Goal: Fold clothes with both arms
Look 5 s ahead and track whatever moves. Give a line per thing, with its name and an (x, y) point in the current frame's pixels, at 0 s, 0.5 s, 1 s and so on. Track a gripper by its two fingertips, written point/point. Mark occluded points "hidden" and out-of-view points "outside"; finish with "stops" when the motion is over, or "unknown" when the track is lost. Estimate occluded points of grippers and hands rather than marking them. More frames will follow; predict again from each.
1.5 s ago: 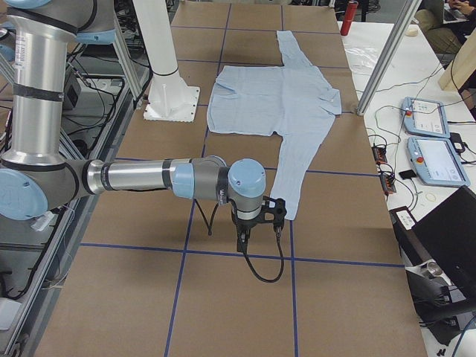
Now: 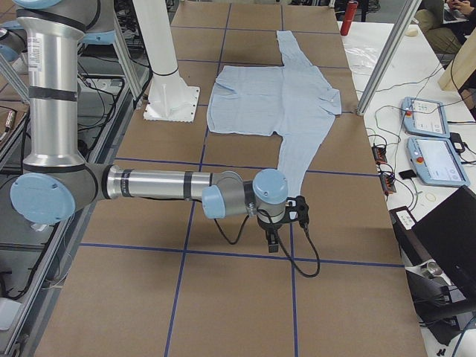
robot's right gripper: (270, 220)/(274, 246) (285, 215)/(295, 236) (289, 202)/(300, 221) (289, 203)/(299, 221) (288, 209)/(296, 225) (290, 210)/(295, 219) (292, 213)/(293, 215) (294, 212)/(294, 212) (296, 194)/(296, 194) (293, 155)/(293, 155) (288, 116)/(288, 116)

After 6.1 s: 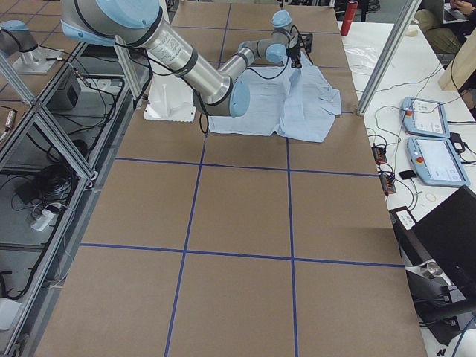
robot's left gripper: (287, 2)/(282, 7) (287, 3)/(282, 8) (288, 2)/(283, 8) (288, 2)/(283, 7) (289, 2)/(284, 7) (289, 3)/(286, 8) (281, 13)/(282, 18) (278, 23)/(280, 28) (278, 25)/(280, 31) (278, 27)/(279, 31) (277, 30)/(279, 34)
robot's right gripper: (300, 68)/(300, 68) (303, 71)/(303, 71) (301, 60)/(301, 60) (303, 63)/(303, 65) (306, 49)/(307, 60) (301, 54)/(301, 68) (294, 78)/(295, 91) (290, 101)/(294, 115) (288, 106)/(293, 121) stops

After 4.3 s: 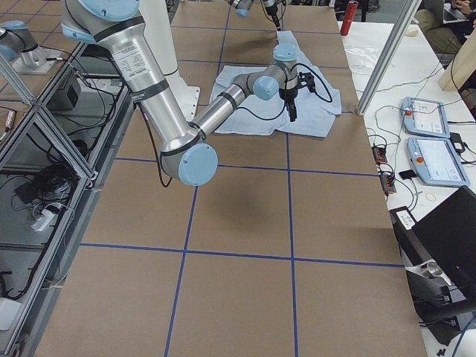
robot's left gripper: (278, 26)/(280, 31) (278, 29)/(279, 33) (278, 31)/(278, 34) (279, 33)/(279, 33) (287, 31)/(287, 31) (300, 29)/(300, 30) (301, 52)/(302, 52) (297, 79)/(298, 79) (274, 100)/(279, 101) (268, 96)/(276, 98) (258, 72)/(264, 75)
robot's right gripper: (288, 106)/(293, 121) (288, 106)/(293, 121) (287, 105)/(292, 119) (287, 106)/(291, 121) (285, 110)/(290, 125) (285, 124)/(290, 140) (286, 143)/(292, 160) (285, 148)/(292, 165) (286, 150)/(292, 166) (285, 145)/(290, 162) (264, 130)/(265, 147)

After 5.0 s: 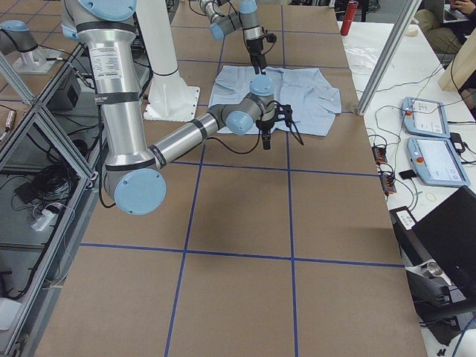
robot's left gripper: (258, 73)/(264, 76) (254, 57)/(257, 61) (253, 55)/(255, 60) (254, 58)/(256, 63) (254, 59)/(256, 64) (254, 59)/(256, 64) (254, 59)/(256, 64) (253, 60)/(256, 65) (246, 60)/(248, 67) (232, 65)/(234, 72) (227, 65)/(229, 73)
robot's right gripper: (265, 131)/(266, 148) (237, 121)/(235, 136) (219, 120)/(218, 134) (215, 123)/(213, 135) (215, 122)/(214, 131) (218, 126)/(216, 135) (216, 130)/(215, 136) (215, 132)/(215, 132) (217, 125)/(217, 125) (219, 120)/(219, 120) (220, 119)/(220, 119)

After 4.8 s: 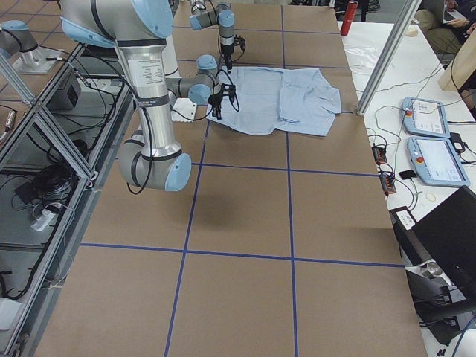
light blue long-sleeved shirt: (274, 100) (274, 100) (276, 100) (278, 100) (281, 100) (286, 100) (291, 100) (297, 100) (302, 99) stops
robot's left gripper: (228, 66)/(230, 73) (225, 66)/(227, 73) (224, 69)/(225, 71) (223, 65)/(223, 65) (229, 61)/(229, 61) (239, 56)/(239, 56) (254, 50)/(254, 50) (279, 47)/(279, 47) (302, 48)/(302, 48) (314, 54)/(314, 54) (312, 54)/(317, 57)
robot's right gripper: (220, 119)/(220, 119) (221, 119)/(221, 119) (222, 119)/(222, 119) (227, 117)/(227, 117) (236, 116)/(236, 116) (244, 115)/(244, 115) (260, 109)/(260, 109) (283, 107)/(283, 107) (308, 108)/(308, 108) (320, 114)/(320, 114) (320, 120)/(319, 123)

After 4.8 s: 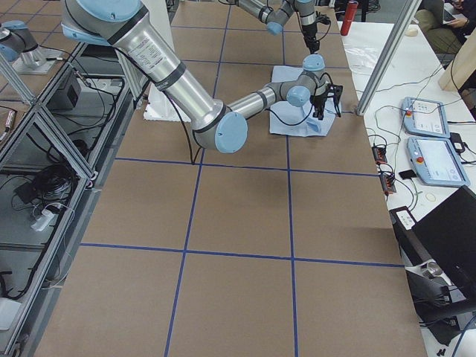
light blue long-sleeved shirt: (304, 100) (304, 101) (304, 102) (304, 102) (304, 102) (286, 111) (265, 122) (245, 130) (231, 132) stops
robot's left gripper: (313, 55)/(316, 57) (310, 51)/(317, 55) (306, 47)/(313, 51) (305, 45)/(312, 48) (304, 45)/(311, 48) (304, 45)/(311, 48) (302, 43)/(309, 46) (298, 41)/(305, 44) (294, 44)/(300, 46) (272, 66)/(277, 70) (256, 86)/(261, 92)
robot's right gripper: (321, 119)/(320, 121) (307, 120)/(306, 131) (285, 120)/(283, 135) (277, 125)/(276, 138) (276, 130)/(276, 133) (275, 132)/(275, 132) (237, 140)/(237, 140) (184, 119)/(184, 119) (181, 111)/(180, 119) (214, 98)/(213, 115) (233, 96)/(231, 114)

